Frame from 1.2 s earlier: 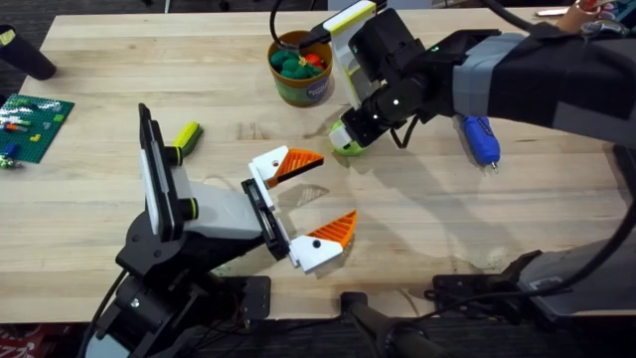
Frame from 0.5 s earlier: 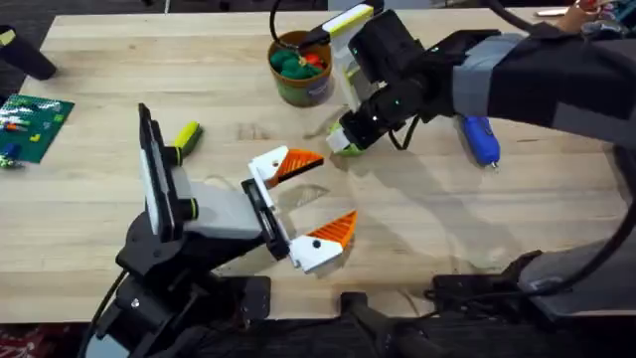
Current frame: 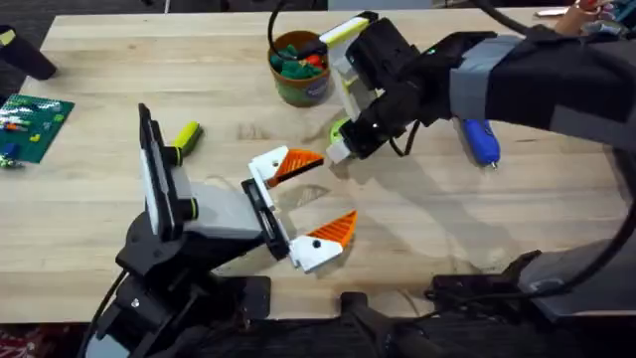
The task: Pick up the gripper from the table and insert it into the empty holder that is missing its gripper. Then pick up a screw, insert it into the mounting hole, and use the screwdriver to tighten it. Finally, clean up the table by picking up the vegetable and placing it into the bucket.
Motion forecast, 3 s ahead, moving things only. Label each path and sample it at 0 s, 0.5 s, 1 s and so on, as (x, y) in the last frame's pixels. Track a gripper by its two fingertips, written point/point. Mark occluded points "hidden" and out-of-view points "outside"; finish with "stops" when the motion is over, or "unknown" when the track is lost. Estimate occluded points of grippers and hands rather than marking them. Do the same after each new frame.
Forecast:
robot's right gripper: (339, 152)/(352, 142) (337, 154)/(349, 144) (343, 149)/(348, 145) (346, 147)/(346, 147) (347, 124)/(347, 124) (348, 93)/(348, 93) (324, 97)/(324, 97)

